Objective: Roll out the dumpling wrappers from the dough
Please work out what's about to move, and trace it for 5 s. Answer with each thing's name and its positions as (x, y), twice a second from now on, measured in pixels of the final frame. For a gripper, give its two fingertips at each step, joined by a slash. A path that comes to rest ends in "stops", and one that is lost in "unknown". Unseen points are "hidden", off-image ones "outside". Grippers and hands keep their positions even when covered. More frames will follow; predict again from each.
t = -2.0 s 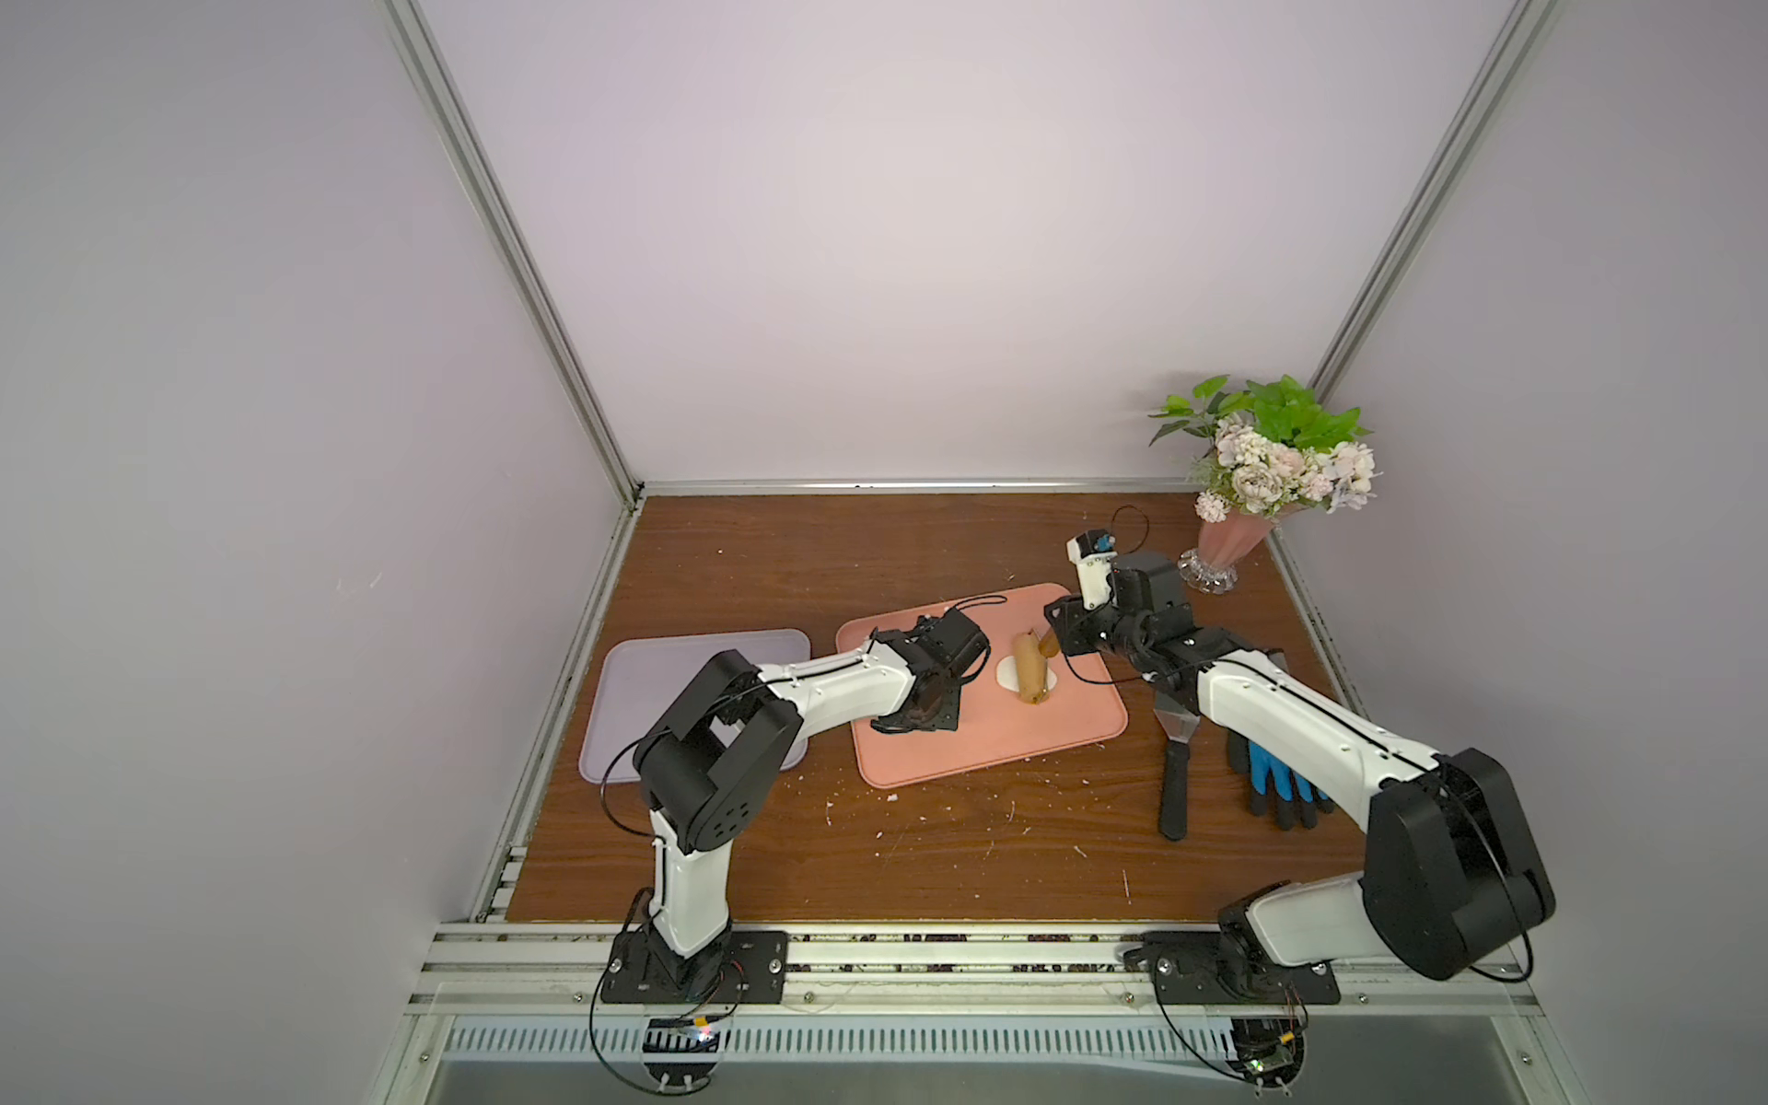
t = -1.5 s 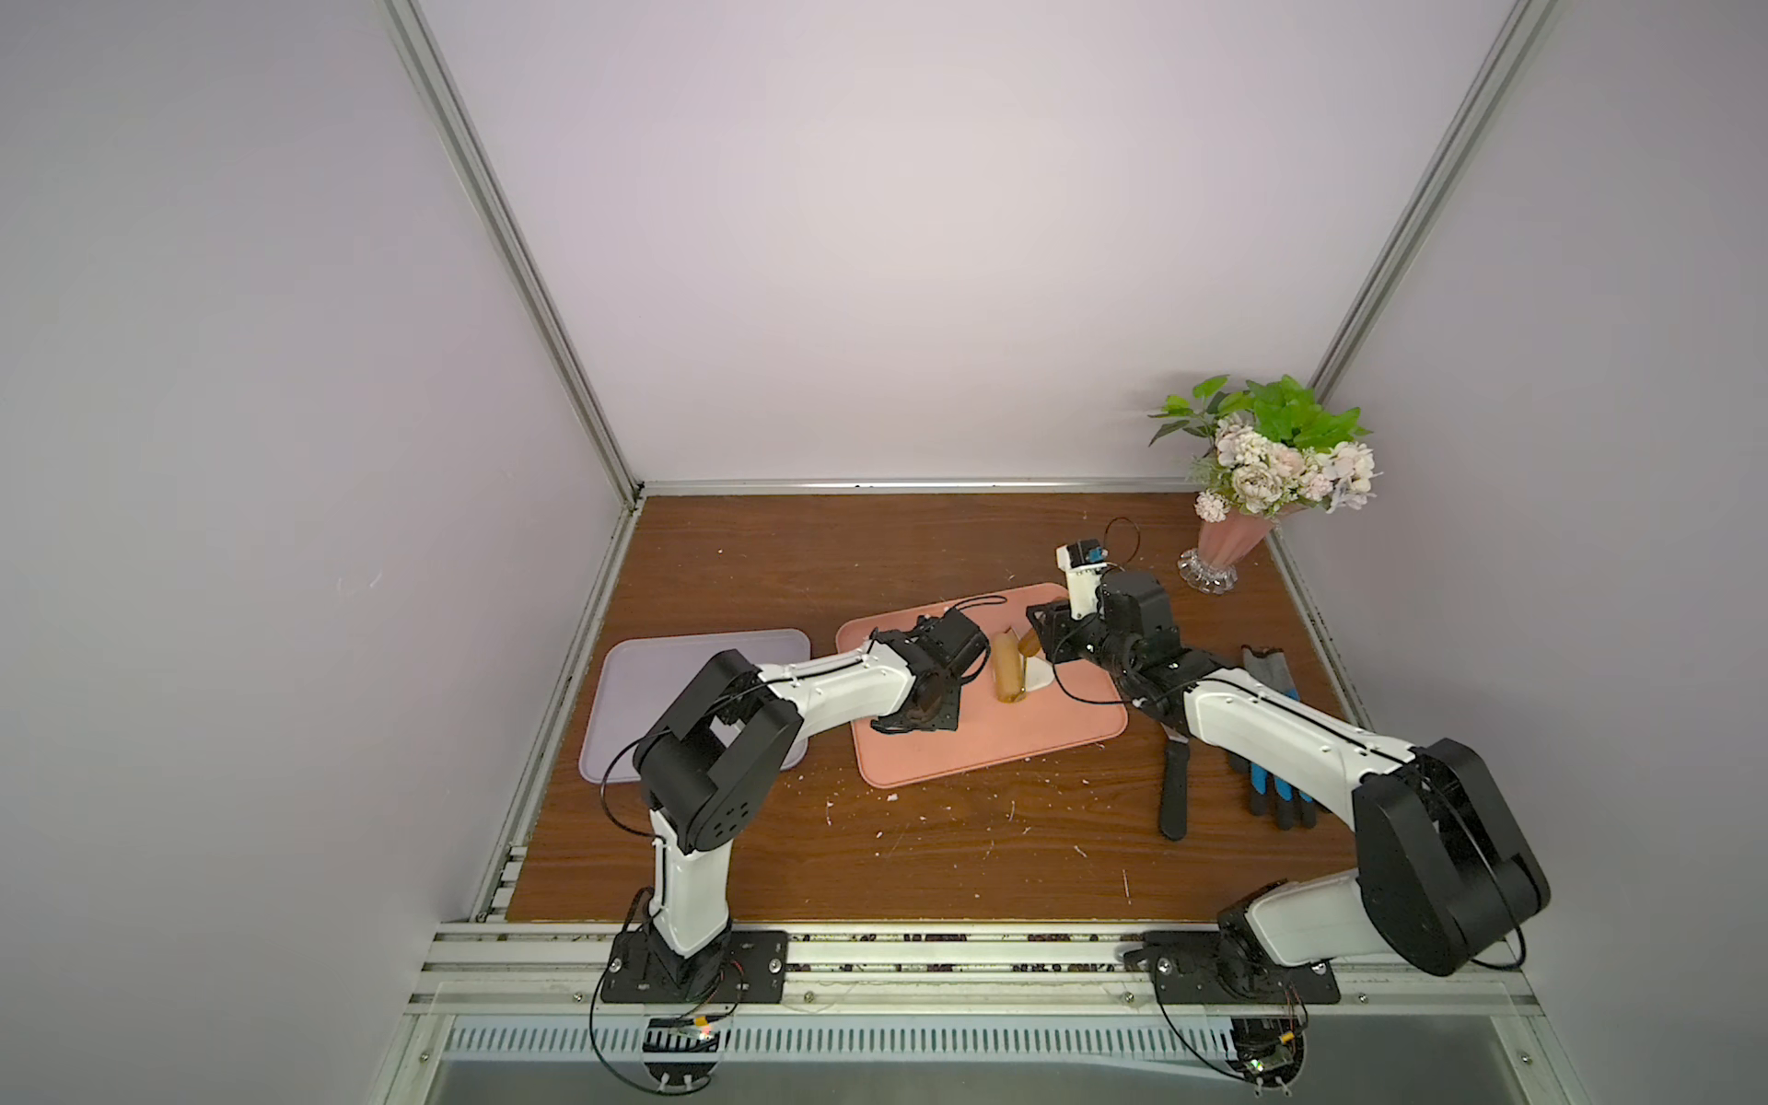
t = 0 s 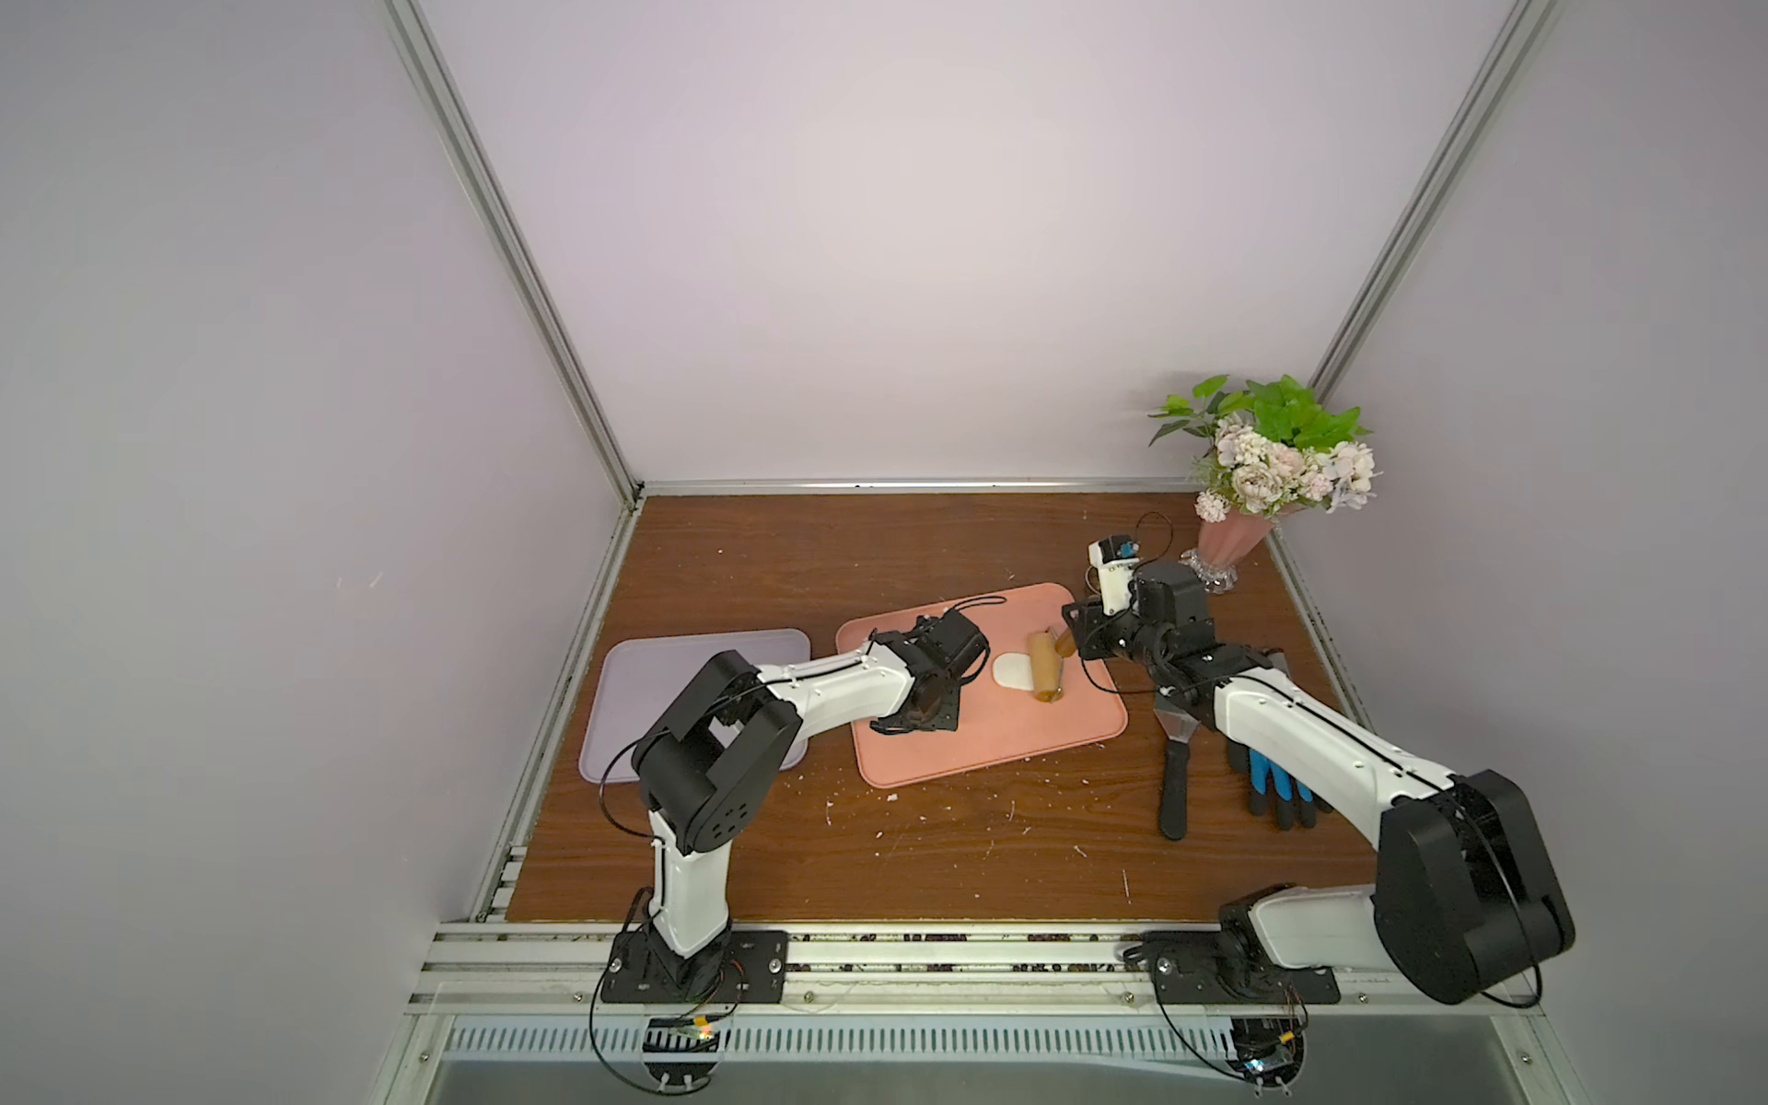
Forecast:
wooden dough roller: (1055, 655) (1021, 655) (997, 655) (1005, 654) (1013, 653) (1017, 651) (1005, 649) (1023, 646) (1042, 644) (1032, 646) (1022, 649)
robot's right gripper: (1066, 612)/(1082, 609) (1038, 621)/(1053, 619) (1015, 621)/(1029, 619) (1021, 623)/(1035, 620) (1066, 621)/(1082, 623) (1047, 616)/(1062, 618) (1033, 610)/(1047, 612) (1048, 575)/(1062, 574) (1044, 596)/(1058, 590) (1018, 604)/(1032, 596) (1005, 622)/(1018, 612)

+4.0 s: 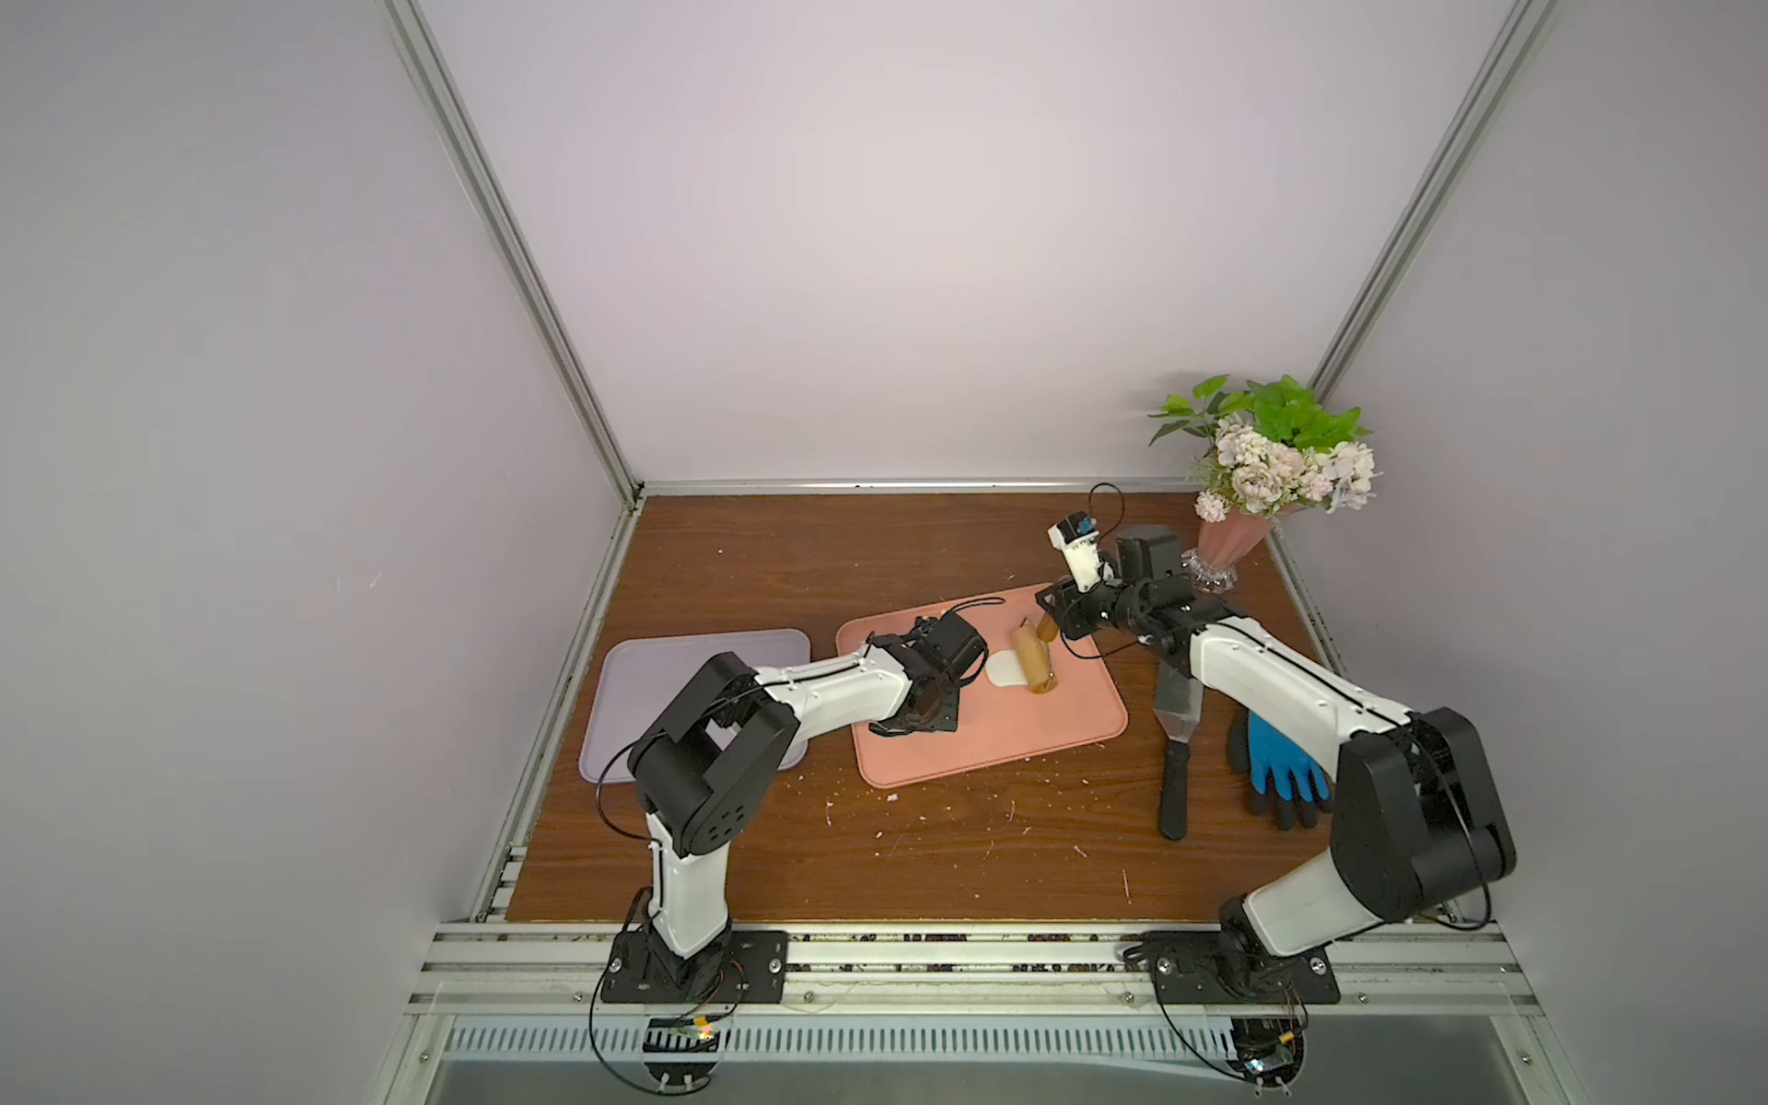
wooden dough roller: (1042, 644) (1032, 646) (1022, 649) (1017, 647) (1019, 647) (1034, 648) (1059, 648) (1078, 656) (1066, 657) (1033, 658) (1011, 653)
robot's right gripper: (1044, 596)/(1058, 590) (1018, 604)/(1032, 596) (1005, 622)/(1018, 612) (994, 613)/(1007, 603) (1001, 609)/(1015, 600) (1046, 607)/(1062, 604) (1079, 603)/(1096, 603) (1093, 609)/(1110, 608) (1067, 599)/(1084, 598) (1048, 604)/(1063, 602) (1012, 628)/(1027, 625)

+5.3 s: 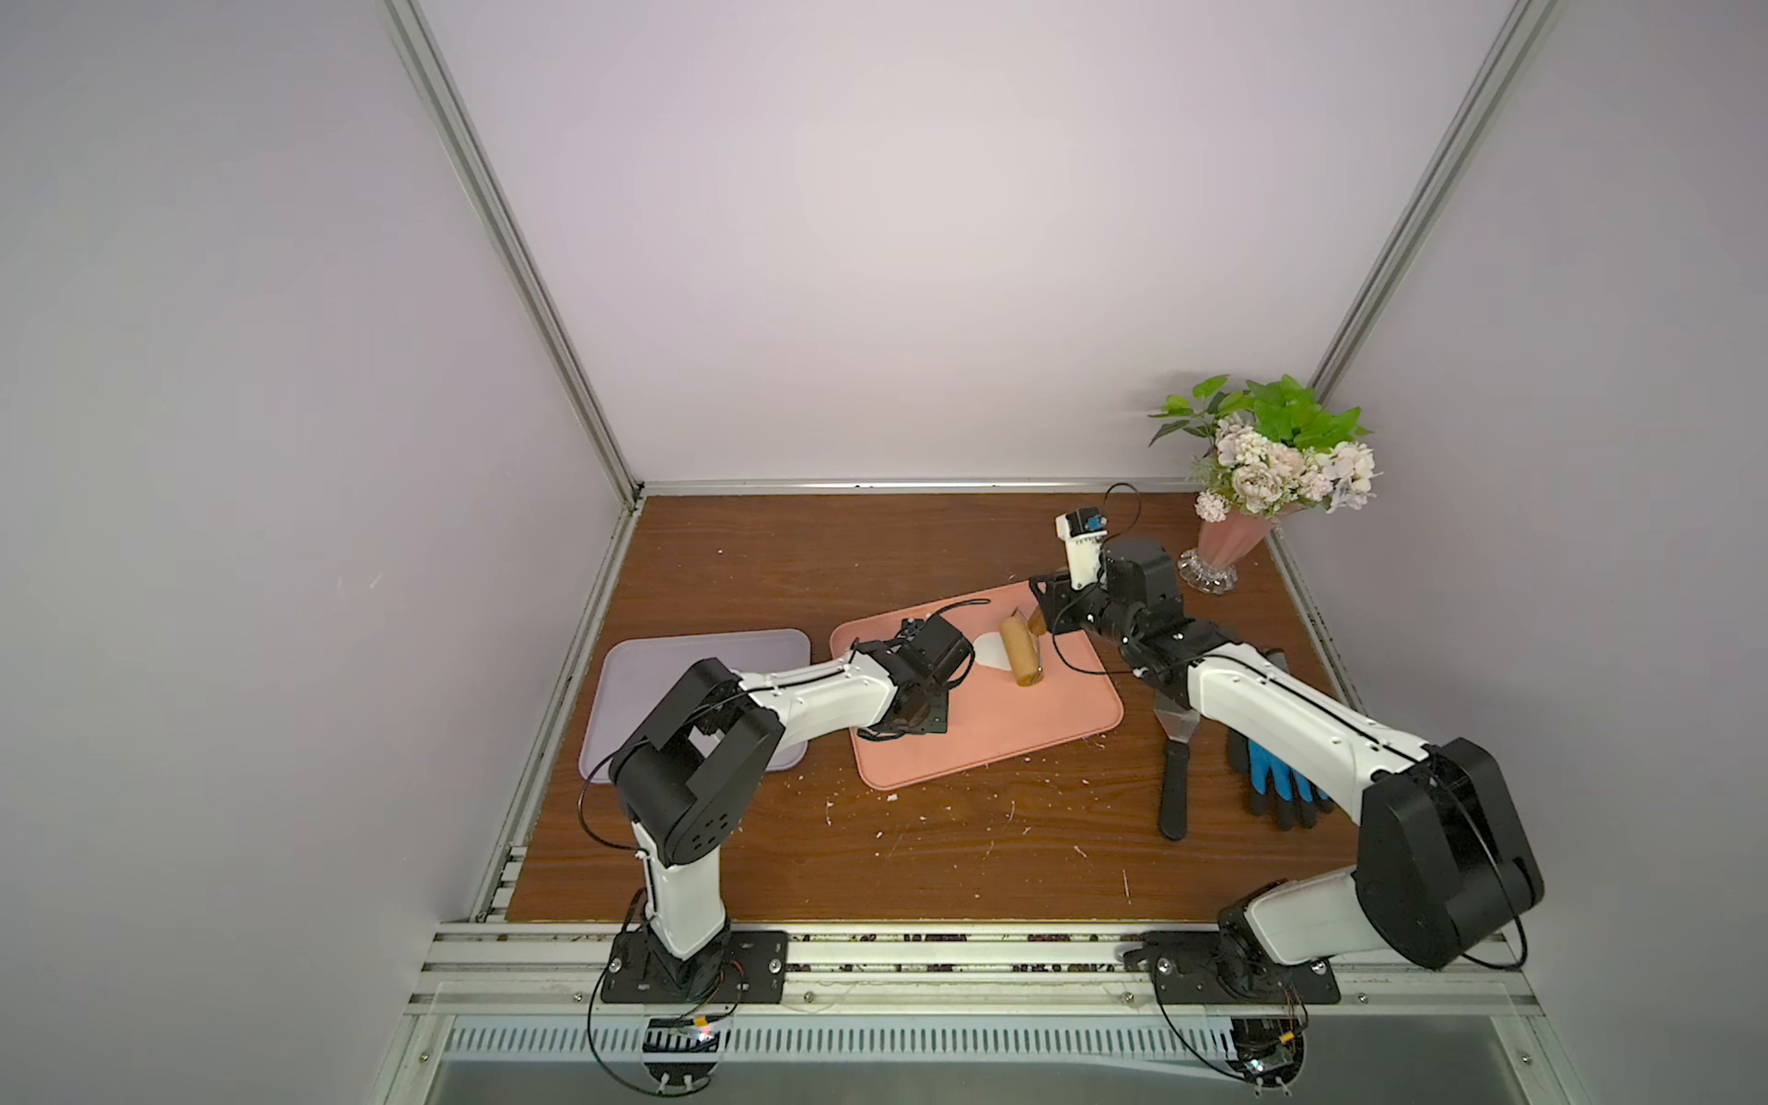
pink mat: (970, 682) (970, 682) (970, 682) (965, 682) (957, 682) (953, 682) (953, 682) (955, 682) (959, 685) (977, 697) (994, 710)
wooden dough roller: (1028, 638) (1019, 633) (1011, 635) (1002, 635) (991, 634) (980, 636) (976, 651) (984, 664) (1000, 653) (1023, 653) (1025, 679)
robot's left gripper: (914, 717)/(914, 717) (912, 718)/(912, 718) (911, 718)/(911, 718) (910, 719)/(910, 719) (909, 719)/(909, 719) (902, 722)/(902, 722) (866, 732)/(884, 731) (825, 770)/(851, 764) (850, 767)/(850, 767) (862, 772)/(862, 772) (864, 772)/(864, 772)
robot's right gripper: (1033, 582)/(1049, 579) (1014, 578)/(1029, 574) (1001, 591)/(1016, 586) (985, 596)/(1000, 590) (978, 595)/(992, 588) (978, 599)/(993, 593) (975, 612)/(990, 607) (983, 616)/(998, 610) (1002, 595)/(1017, 590) (1026, 596)/(1041, 592) (1031, 623)/(1047, 620)

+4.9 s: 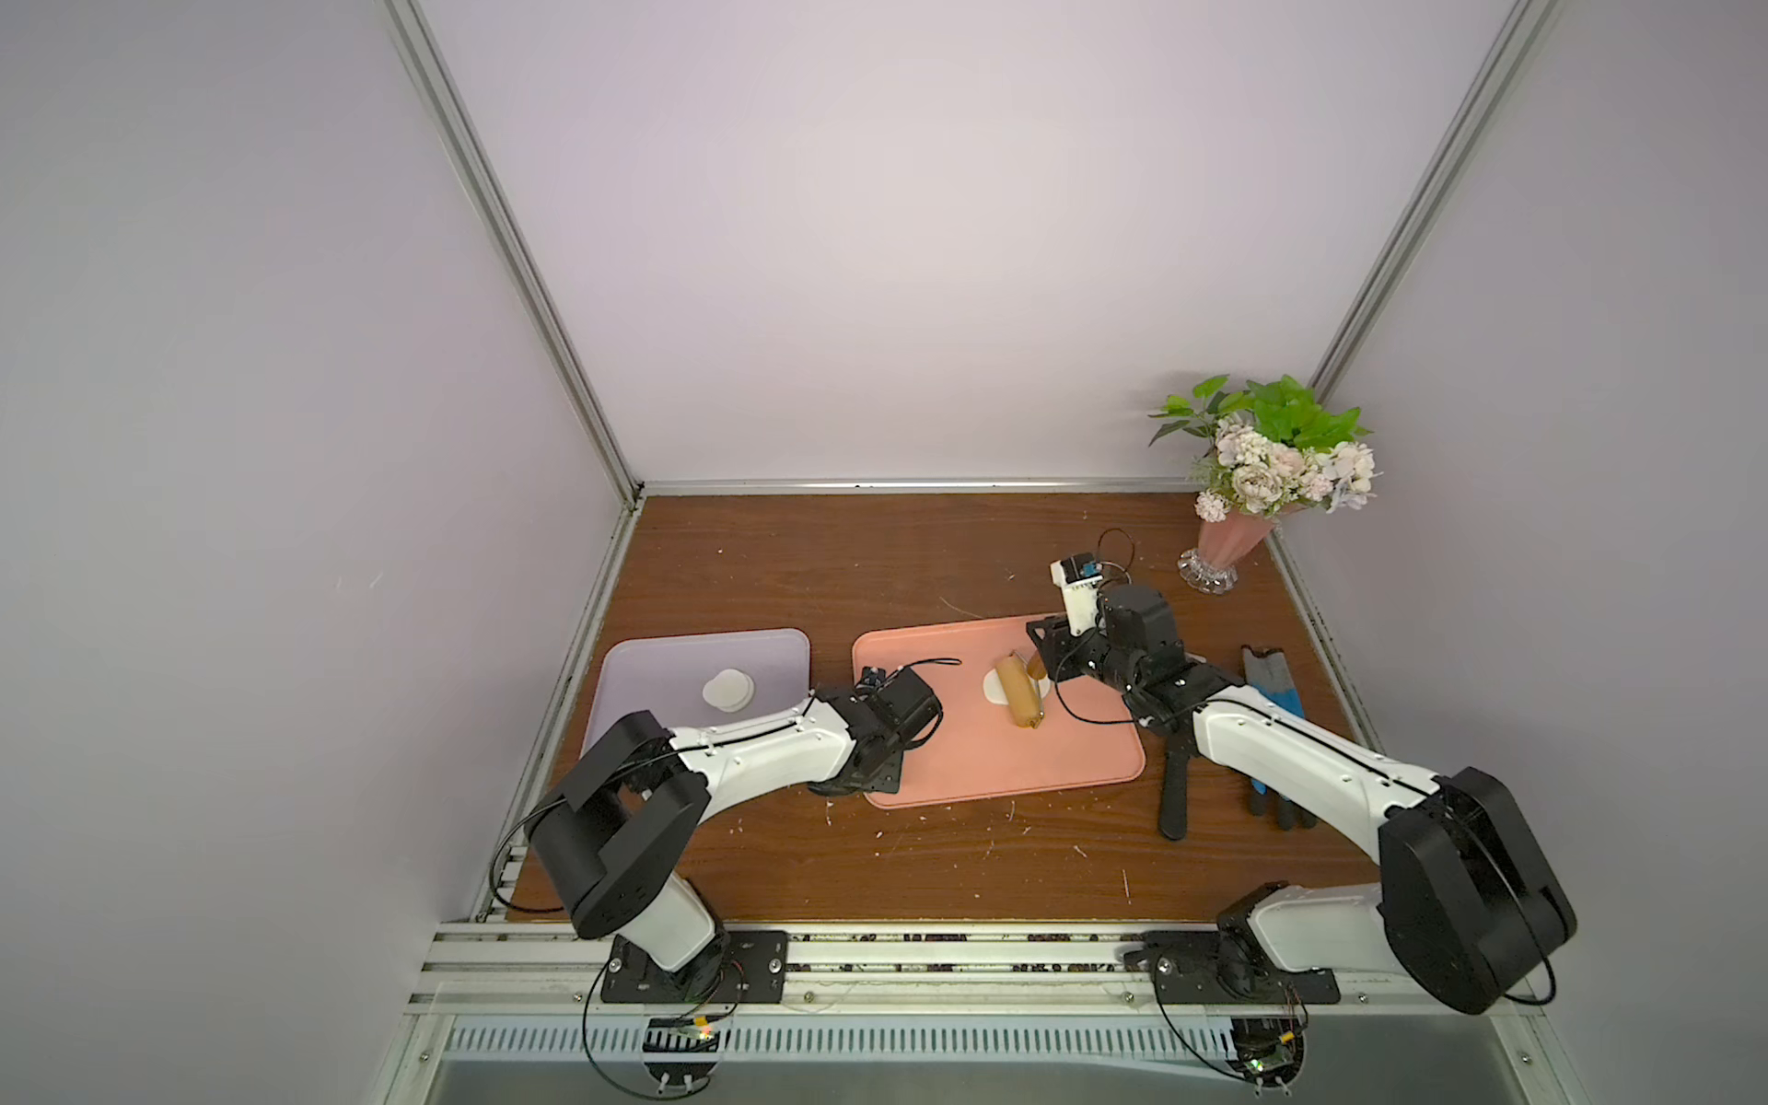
wooden dough roller: (1028, 680) (1015, 678) (1002, 677) (995, 676) (1024, 656) (1026, 659) (1018, 662) (978, 682) (997, 693) (1039, 685) (1030, 688)
robot's right gripper: (1030, 626)/(1046, 622) (1024, 626)/(1039, 623) (1015, 629)/(1028, 626) (998, 626)/(1012, 623) (1020, 593)/(1035, 587) (1021, 616)/(1036, 609) (1012, 623)/(1026, 616) (978, 639)/(991, 632) (990, 639)/(1003, 632) (1032, 629)/(1046, 623) (1021, 640)/(1035, 633)

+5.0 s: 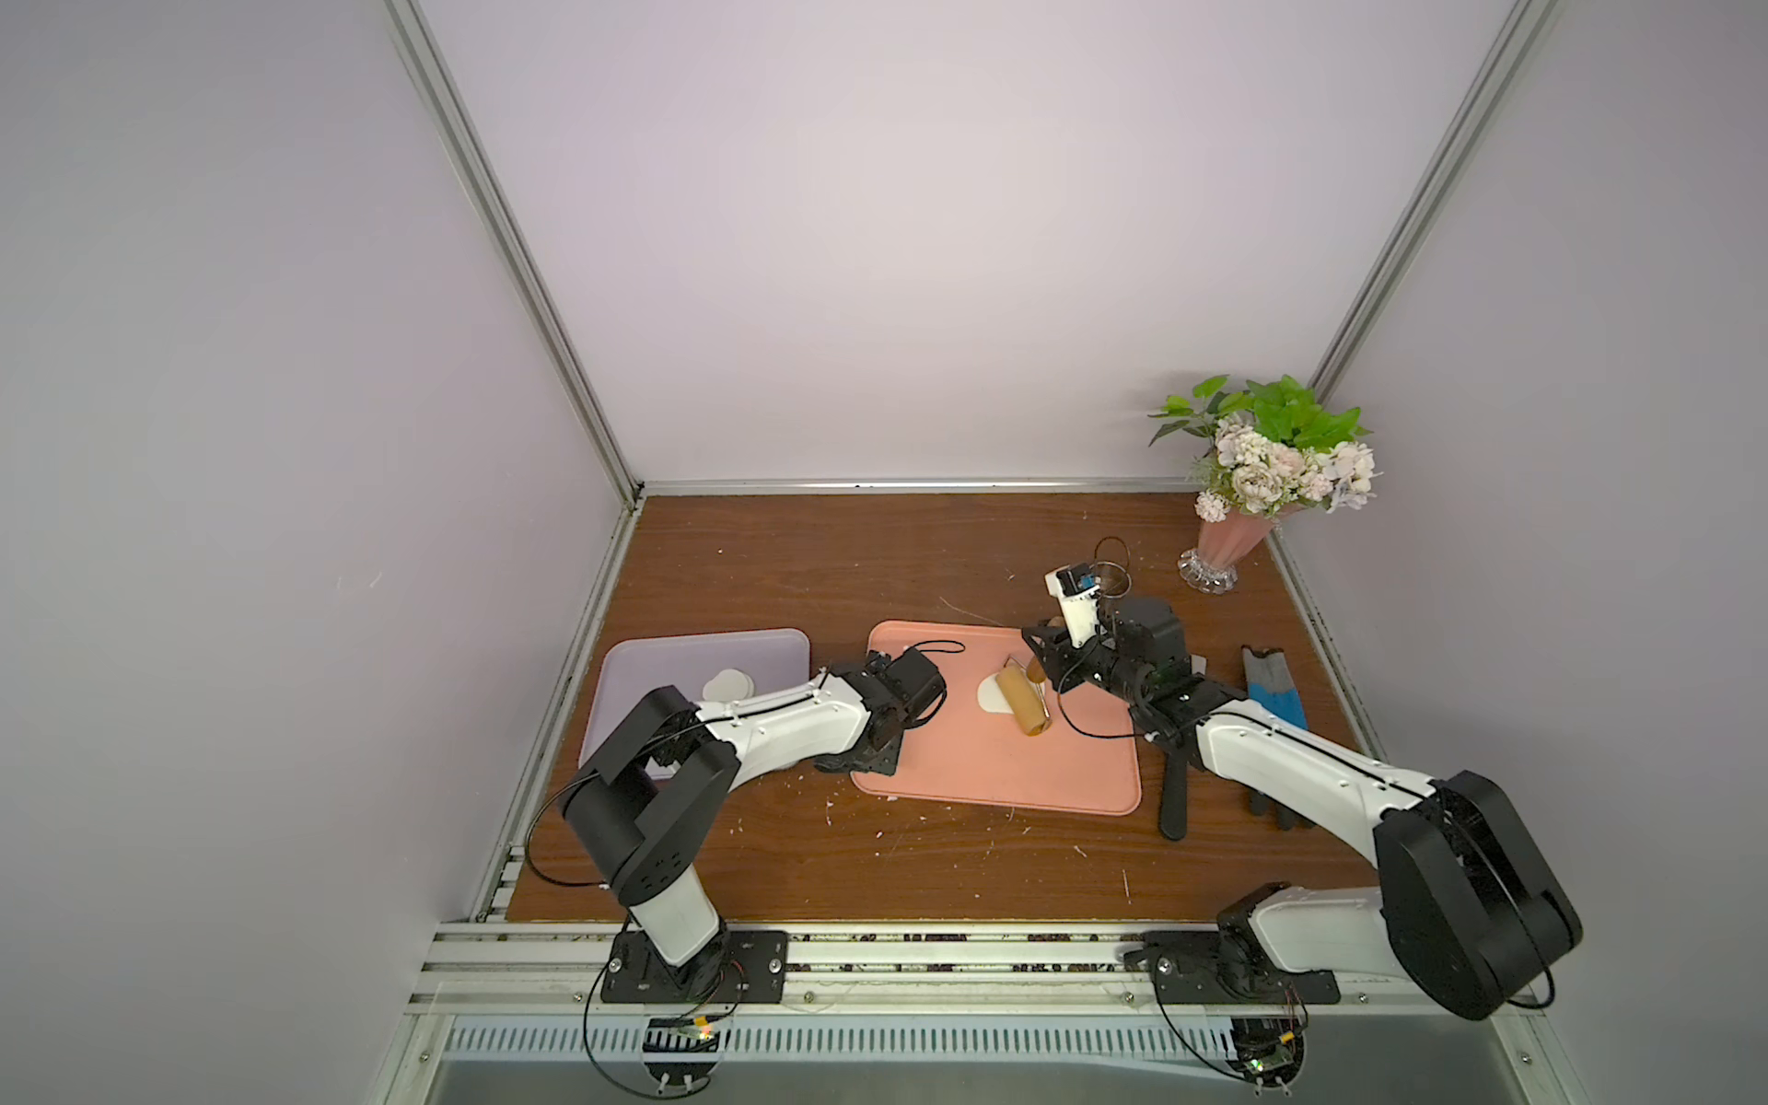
flattened white dough: (1011, 693) (1001, 688) (994, 685) (994, 685) (992, 683) (984, 679) stops
wooden dough roller: (1030, 688) (1017, 683) (1011, 683) (1011, 682) (1005, 674) (997, 673) (986, 671) (1000, 665) (1017, 660) (1040, 656) (1030, 650)
robot's right gripper: (1021, 640)/(1035, 633) (1004, 642)/(1018, 634) (999, 637)/(1014, 630) (1011, 621)/(1026, 616) (996, 616)/(1011, 611) (990, 629)/(1005, 623) (977, 627)/(992, 621) (970, 625)/(986, 619) (1034, 610)/(1050, 609) (1052, 605)/(1068, 604) (1037, 591)/(1053, 588)

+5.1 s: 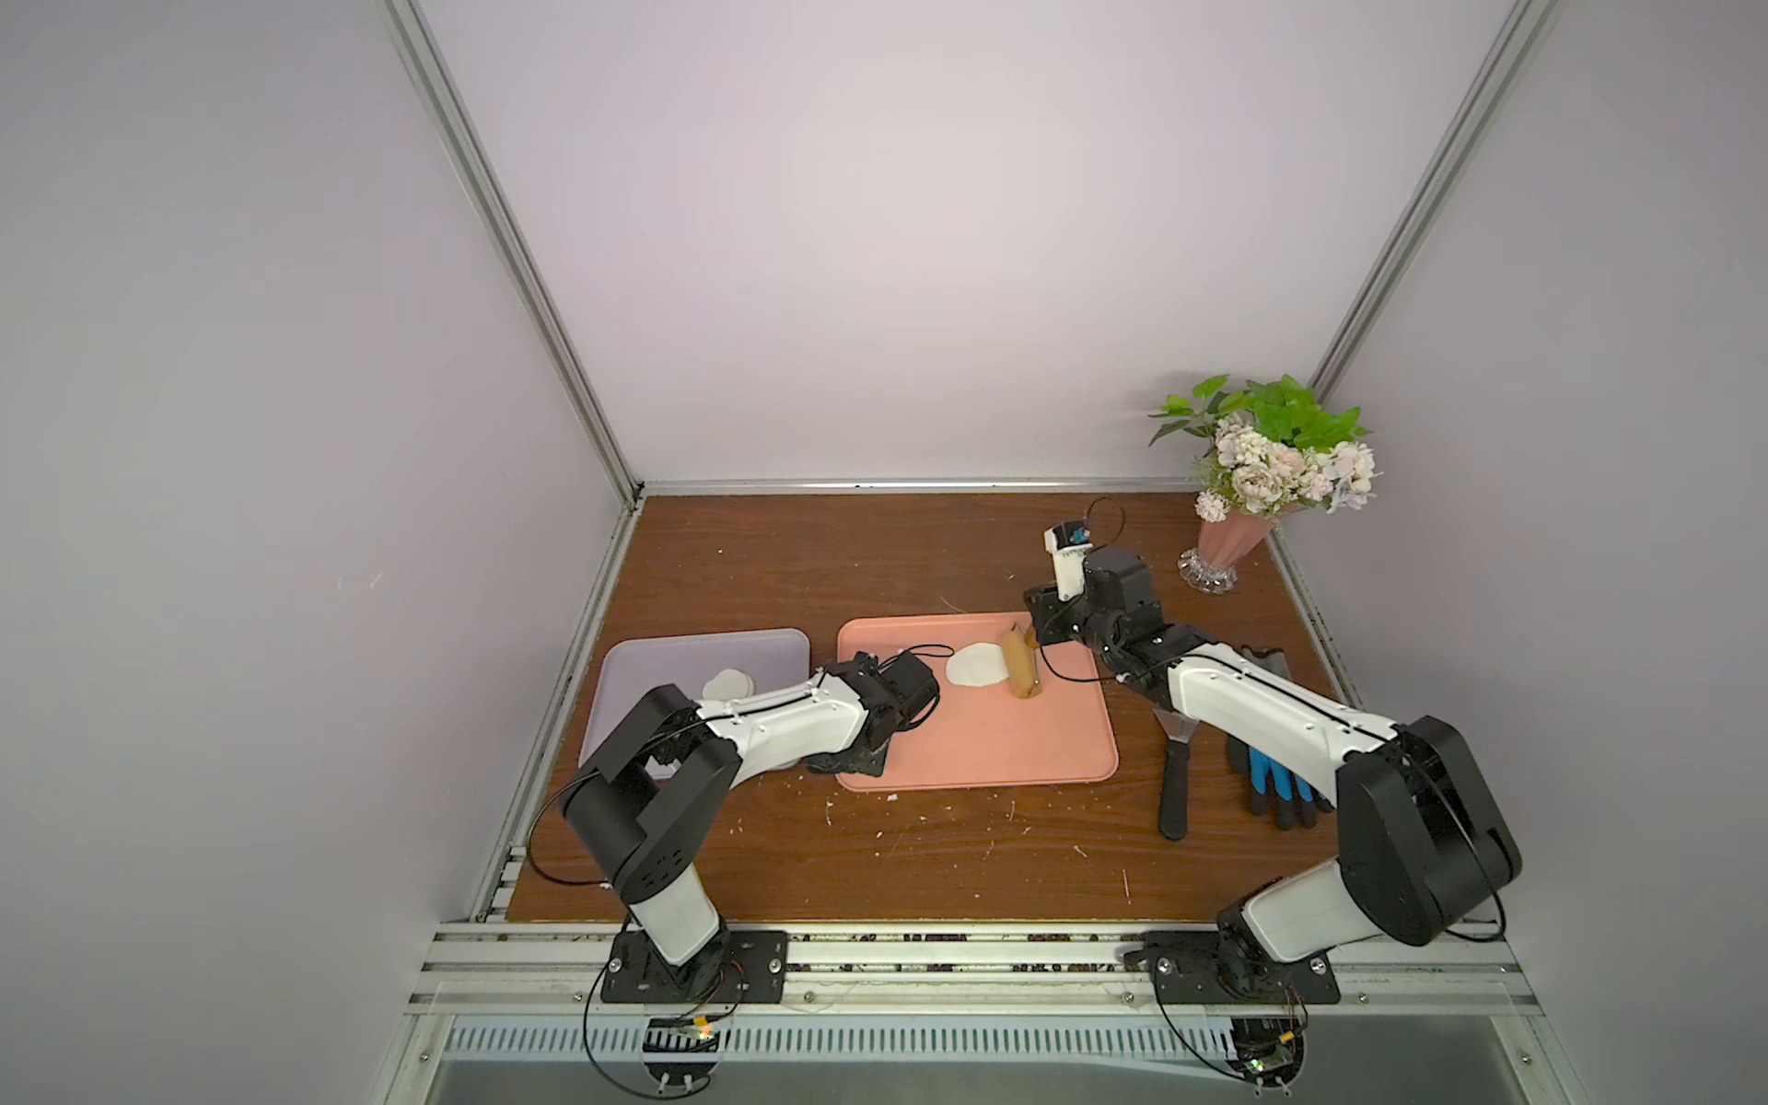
pink mat: (972, 702) (972, 702) (969, 698) (967, 696) (966, 696) (963, 695) (959, 693) (955, 693) (972, 699) (1003, 709) (1008, 713)
wooden dough roller: (1028, 649) (994, 659) (974, 660) (967, 656) (964, 654) (964, 651) (961, 648) (956, 648) (979, 665) (1017, 680) (1022, 669)
robot's right gripper: (1029, 594)/(1045, 592) (989, 615)/(1004, 611) (963, 612)/(978, 606) (951, 612)/(966, 606) (945, 613)/(960, 606) (954, 610)/(969, 606) (961, 609)/(974, 607) (959, 608)/(972, 607) (988, 627)/(1001, 626) (1037, 624)/(1050, 624) (1041, 598)/(1055, 598)

